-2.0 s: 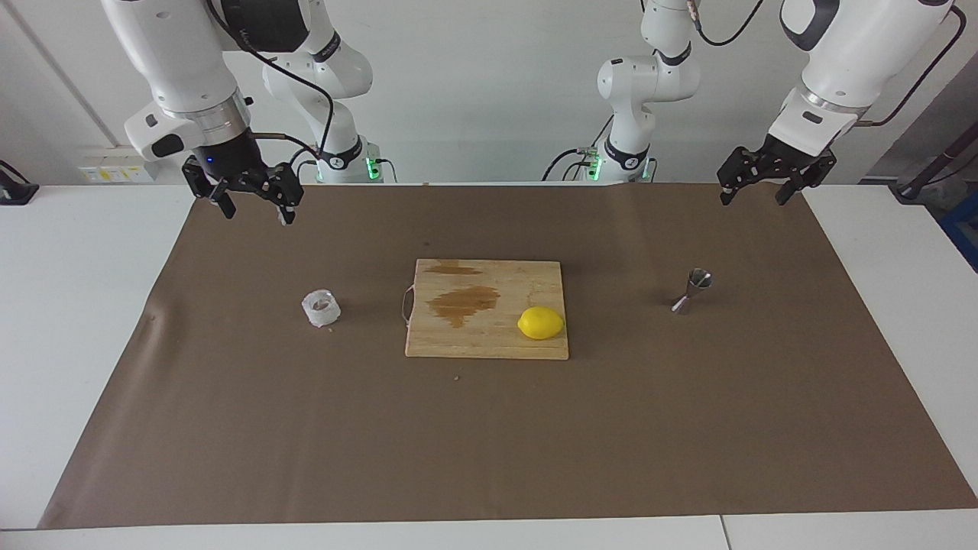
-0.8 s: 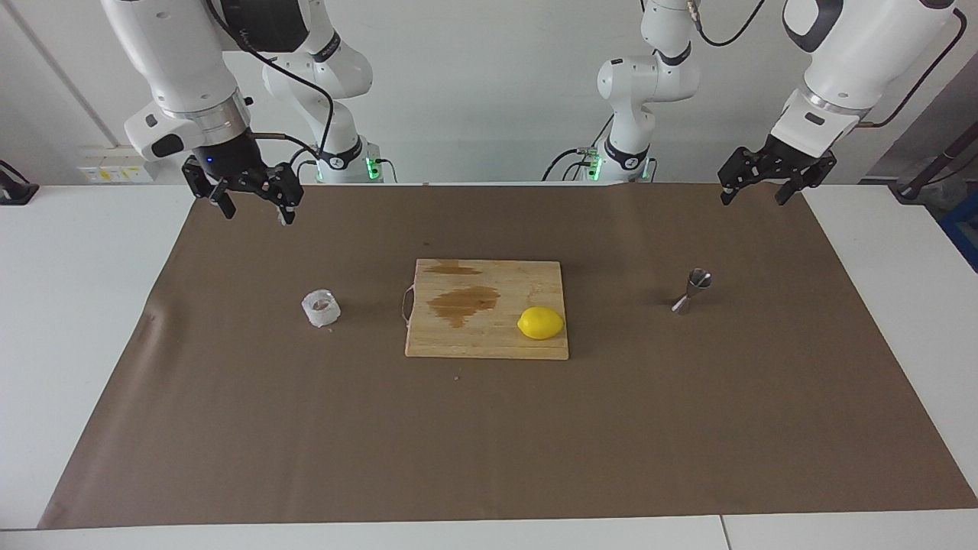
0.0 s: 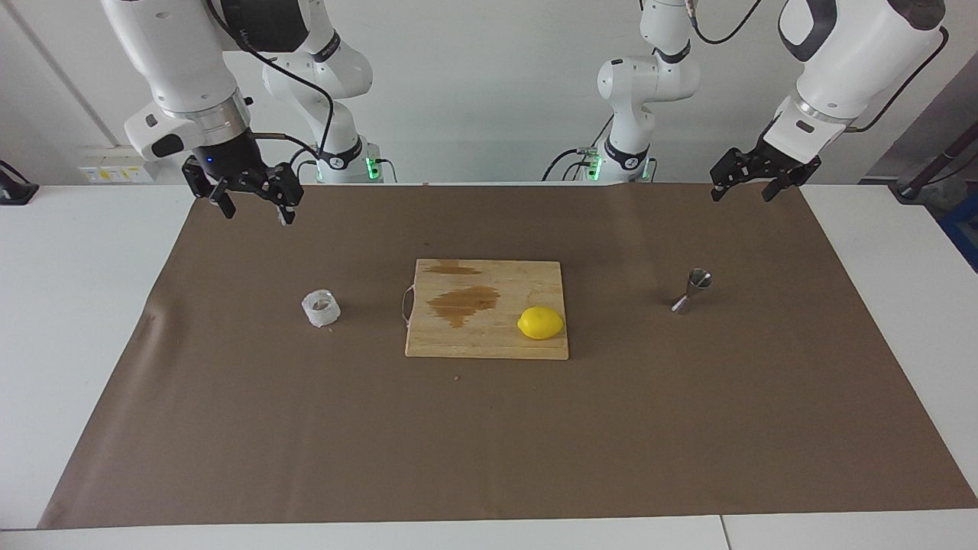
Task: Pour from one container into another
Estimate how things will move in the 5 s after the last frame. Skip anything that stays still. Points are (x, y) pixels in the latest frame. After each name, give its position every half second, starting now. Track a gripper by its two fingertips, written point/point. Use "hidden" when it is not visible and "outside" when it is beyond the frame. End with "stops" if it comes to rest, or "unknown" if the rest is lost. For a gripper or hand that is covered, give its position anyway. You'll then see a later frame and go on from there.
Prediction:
robot's left gripper: (718, 197)/(765, 197) (718, 196)/(767, 196) (716, 224)/(762, 224) (718, 267)/(755, 265) (719, 291)/(745, 283) (705, 294)/(720, 272) (695, 296)/(703, 266) stops

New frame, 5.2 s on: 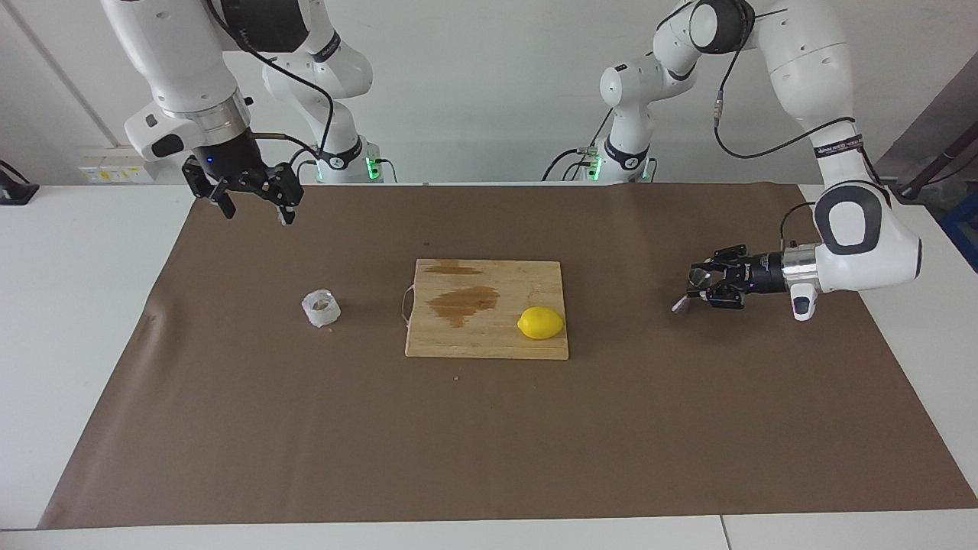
metal jigger: (692, 290) (692, 290) (692, 290) (690, 290) (688, 291) (688, 292) (663, 290) (607, 288) (540, 291) (494, 296) (473, 298)
robot's left gripper: (690, 294)/(694, 270) (689, 291)/(692, 273) (689, 291)/(692, 274) (688, 291)/(691, 274) (680, 290)/(682, 276) (678, 288)/(680, 279) (648, 285)/(649, 279) (599, 281)/(600, 275) (521, 288)/(522, 282) (467, 296)/(466, 289) (459, 303)/(458, 296)

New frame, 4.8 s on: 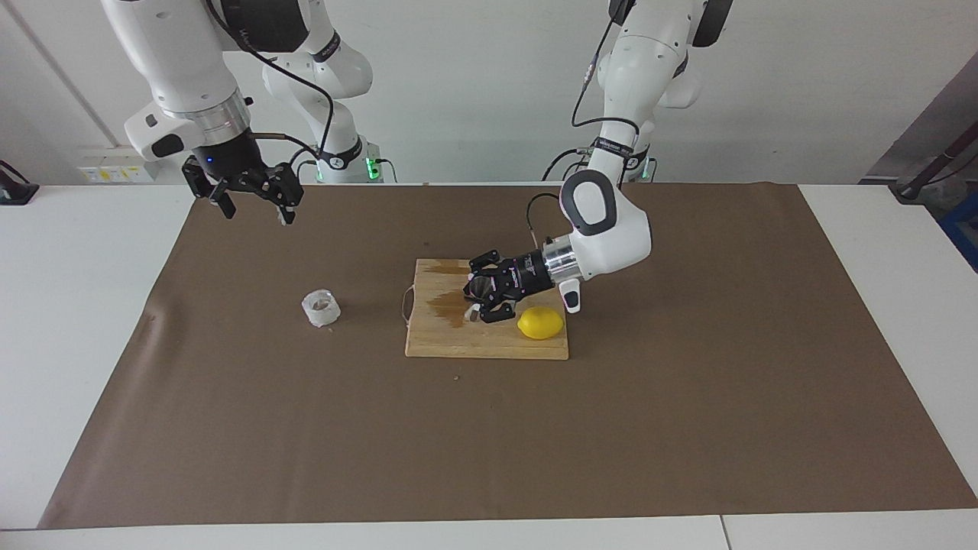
robot's left gripper: (460, 301)/(459, 295) (456, 302)/(454, 296) (458, 303)/(457, 297) (465, 315)/(458, 282) (456, 302)/(450, 263) (467, 272)/(469, 236) (527, 266)/(539, 236) (576, 258)/(604, 234) (599, 245)/(637, 230) (646, 226)/(693, 221) (717, 228)/(765, 224)
robot's right gripper: (233, 214)/(289, 219) (233, 214)/(289, 219) (233, 214)/(289, 219) (233, 214)/(289, 219) (229, 214)/(284, 220) (235, 214)/(290, 219) (288, 220)/(343, 223) (269, 254)/(321, 246) (270, 276)/(305, 244) (286, 307)/(301, 271) (300, 324)/(304, 288)

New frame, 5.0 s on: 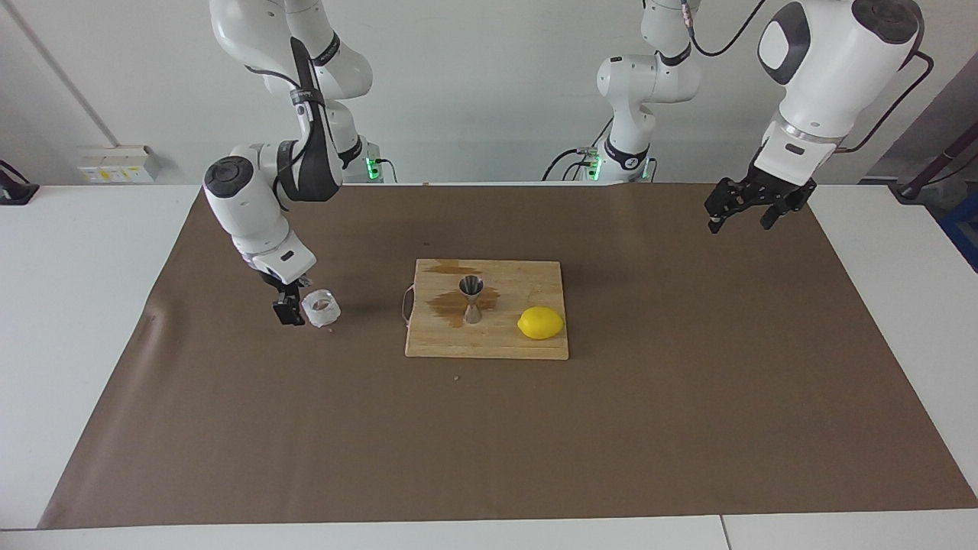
small clear cup: (321, 309) (321, 309) (321, 309) (325, 310) (338, 308) (379, 302) (380, 300) (396, 292) (426, 295) (442, 289) (442, 289)
robot's left gripper: (716, 228)/(764, 225) (729, 221)/(776, 216) (725, 219)/(773, 215) (721, 216)/(768, 212) (722, 215)/(768, 211) (717, 215)/(764, 211) (723, 214)/(770, 210) (730, 201)/(777, 197) stops
robot's right gripper: (300, 323)/(304, 288) (309, 329)/(312, 295) (314, 330)/(317, 299) (315, 324)/(317, 309) (329, 322)/(330, 310) (368, 311)/(368, 309) (365, 309)/(365, 307) (379, 301)/(379, 299) (409, 300)/(409, 298) (427, 296)/(427, 294) (424, 293)/(423, 291)

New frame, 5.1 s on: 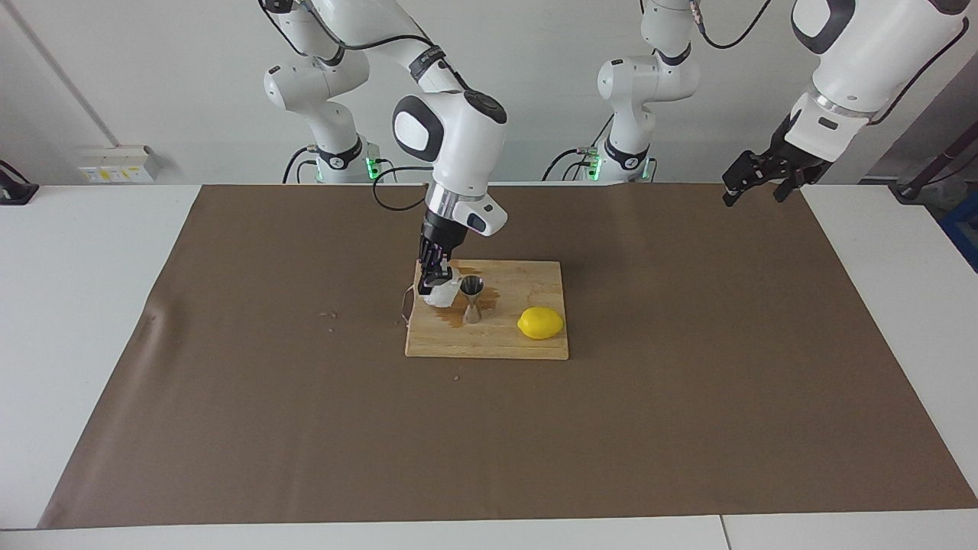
small clear cup: (442, 289) (445, 289) (451, 287) (446, 291) (450, 295) (448, 295) (454, 292) (450, 287) (439, 282) (415, 289) (381, 299)
robot's right gripper: (424, 294)/(424, 292) (428, 294)/(428, 293) (434, 292)/(433, 291) (432, 293)/(431, 292) (437, 297)/(436, 295) (434, 297)/(433, 295) (439, 294)/(438, 292) (435, 288)/(434, 286) (427, 278)/(427, 277) (406, 284)/(406, 282) (367, 310)/(367, 308)

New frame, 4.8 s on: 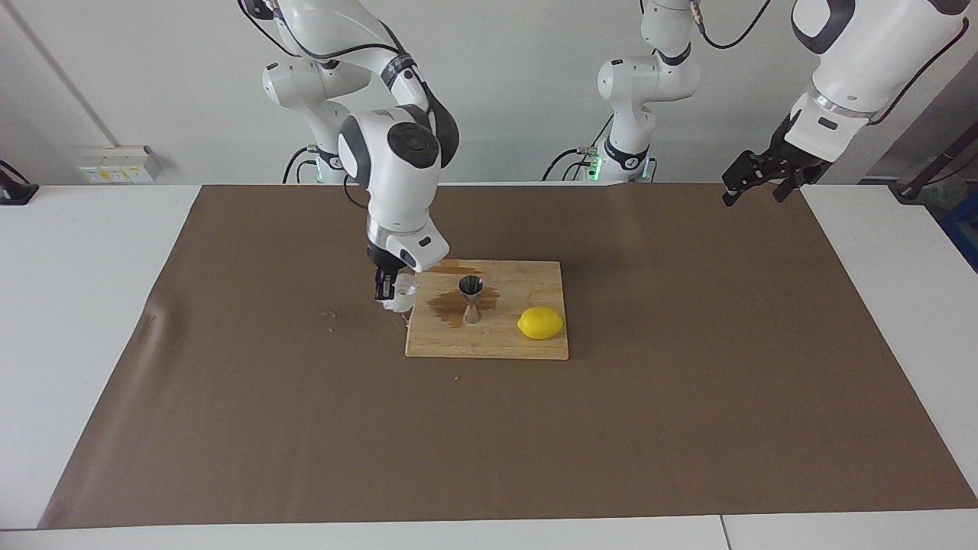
small clear cup: (399, 293) (343, 310) (308, 311) (301, 307) stops
robot's right gripper: (380, 299)/(380, 296) (327, 319)/(327, 317) (292, 321)/(292, 319) (285, 314)/(285, 310) (279, 322)/(281, 293) (258, 314)/(267, 276) (228, 303)/(264, 267) (247, 277)/(301, 254) (227, 226)/(286, 223) (213, 214)/(271, 220) (214, 216)/(271, 222)

